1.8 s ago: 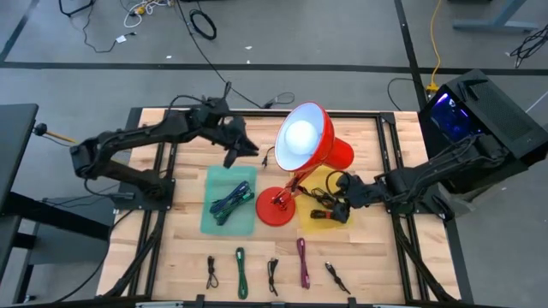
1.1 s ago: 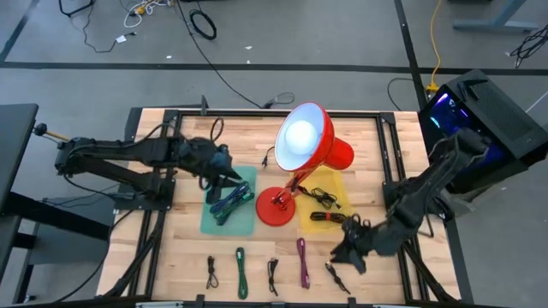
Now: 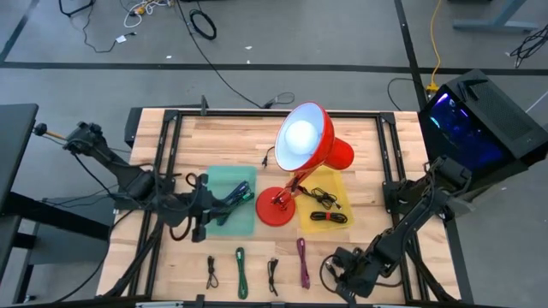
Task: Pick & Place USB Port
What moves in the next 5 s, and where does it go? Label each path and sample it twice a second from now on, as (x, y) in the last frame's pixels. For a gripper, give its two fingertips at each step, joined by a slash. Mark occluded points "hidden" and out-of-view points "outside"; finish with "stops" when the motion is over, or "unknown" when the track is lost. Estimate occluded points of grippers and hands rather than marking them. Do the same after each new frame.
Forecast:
small black USB cable: (337, 278) (337, 278) (335, 276) (328, 256) (319, 232) (313, 195) (317, 191) stops
robot's right gripper: (339, 286)/(341, 281) (339, 284)/(342, 279) (339, 284)/(341, 281) (331, 284)/(331, 284) (319, 237)/(319, 237) (316, 200)/(316, 200) (322, 194)/(323, 193) (310, 203)/(316, 196) (312, 258)/(314, 252) (310, 281)/(312, 276) (306, 271)/(309, 266)

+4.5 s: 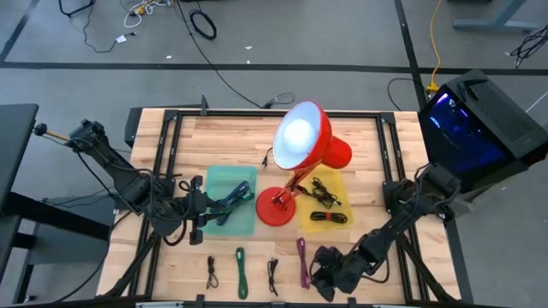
maroon cable: (303, 264) (302, 262) (300, 261) (298, 259) (295, 262) (299, 258) (309, 239) (322, 204) (310, 175) (288, 147) (284, 145)
robot's left gripper: (225, 207)/(226, 214) (225, 207)/(226, 214) (225, 208)/(226, 215) (225, 207)/(226, 214) (225, 207)/(226, 214) (225, 207)/(226, 214) (227, 200)/(228, 207) (244, 168)/(247, 174) (260, 160)/(261, 166) (267, 148)/(267, 153) (282, 141)/(281, 147)
robot's right gripper: (311, 283)/(313, 277) (307, 271)/(310, 266) (301, 268)/(304, 264) (298, 265)/(302, 260) (300, 265)/(300, 265) (300, 272)/(300, 272) (319, 237)/(319, 236) (328, 189)/(328, 189) (307, 168)/(307, 168) (291, 153)/(291, 153) (283, 151)/(283, 151)

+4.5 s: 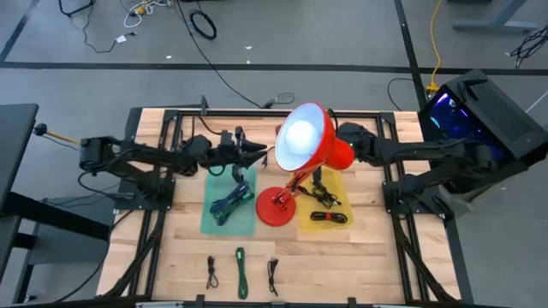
maroon cable: (287, 145) (284, 145) (281, 144) (274, 142) (241, 166) (223, 193) (233, 203) stops
robot's left gripper: (267, 147)/(267, 153) (282, 141)/(281, 146) (281, 145)/(281, 145) (277, 139)/(277, 139) (241, 159)/(242, 160) (225, 189)/(225, 189) (223, 193)/(225, 197) (220, 215)/(220, 218) (208, 241)/(208, 243) (209, 274)/(211, 277) (211, 276)/(215, 279)
robot's right gripper: (290, 153)/(290, 153) (283, 150)/(283, 150) (285, 147)/(285, 147) (288, 151)/(288, 149) (294, 149)/(295, 146) (295, 144)/(296, 141) (295, 144)/(296, 141) (297, 147)/(298, 145) stops

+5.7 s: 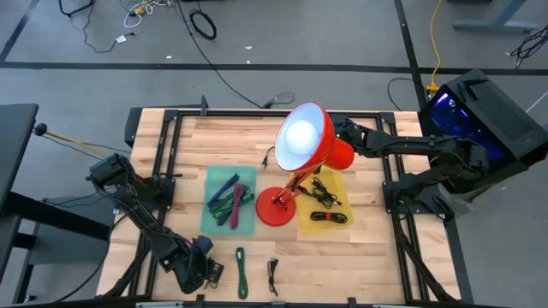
looped black USB cable: (211, 273) (211, 273) (211, 264) (216, 239) (240, 183) (262, 159) (269, 154) (275, 150) (278, 147) stops
robot's left gripper: (209, 271)/(214, 273) (208, 272)/(209, 273) (211, 276)/(212, 278) (213, 219)/(214, 220) (239, 178)/(240, 180) (264, 156)/(265, 158) (270, 146)/(270, 148) (280, 143)/(280, 145) stops
robot's right gripper: (296, 152)/(297, 148) (296, 151)/(297, 148) (296, 151)/(297, 148) (295, 151)/(296, 148) (292, 155)/(292, 152) (288, 150)/(288, 147) (286, 145)/(286, 141) (286, 144)/(287, 139) (285, 142)/(287, 133) stops

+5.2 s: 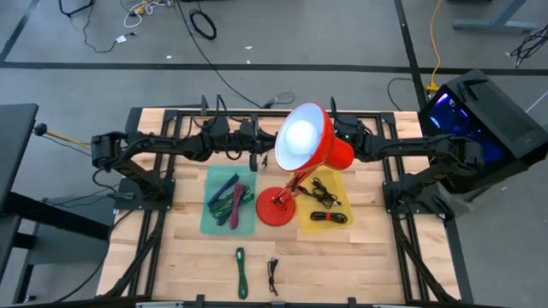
looped black USB cable: (279, 143) (278, 139) (277, 135) (279, 144) hidden hidden hidden hidden (315, 192) (315, 197) (315, 204)
robot's left gripper: (284, 143)/(284, 145) (281, 139)/(281, 141) (278, 131)/(279, 132) (283, 144)/(283, 146) (284, 145)/(284, 146) (284, 143)/(284, 150) (281, 141)/(281, 148) (267, 150)/(267, 157) (247, 161)/(248, 168) (237, 189)/(236, 196) (232, 235)/(229, 245)
robot's right gripper: (281, 142)/(282, 134) (281, 144)/(282, 136) (281, 147)/(282, 139) (281, 142)/(283, 134) (279, 143)/(280, 135) (279, 142)/(279, 141) (290, 136)/(291, 135) (317, 174)/(317, 174) (319, 189)/(320, 187) (317, 192)/(322, 182) (310, 178)/(317, 166)

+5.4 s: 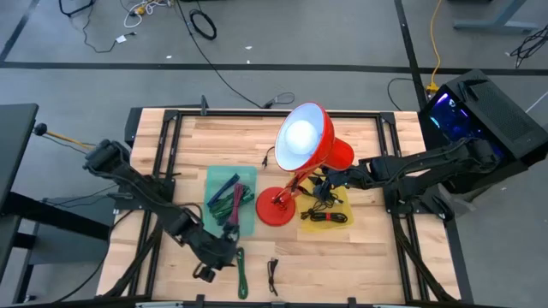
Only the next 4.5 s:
green cable: (241, 273) (241, 273) (241, 273) (241, 273) (241, 273) (241, 273) (248, 277) (255, 257) (244, 223) (233, 195)
robot's left gripper: (240, 258)/(235, 267) (243, 261)/(237, 270) (245, 262)/(238, 269) (244, 266)/(239, 270) (247, 268)/(241, 274) (246, 268)/(239, 274) (244, 279)/(243, 279) (251, 256)/(250, 257) (252, 225)/(251, 226) (231, 192)/(231, 192)

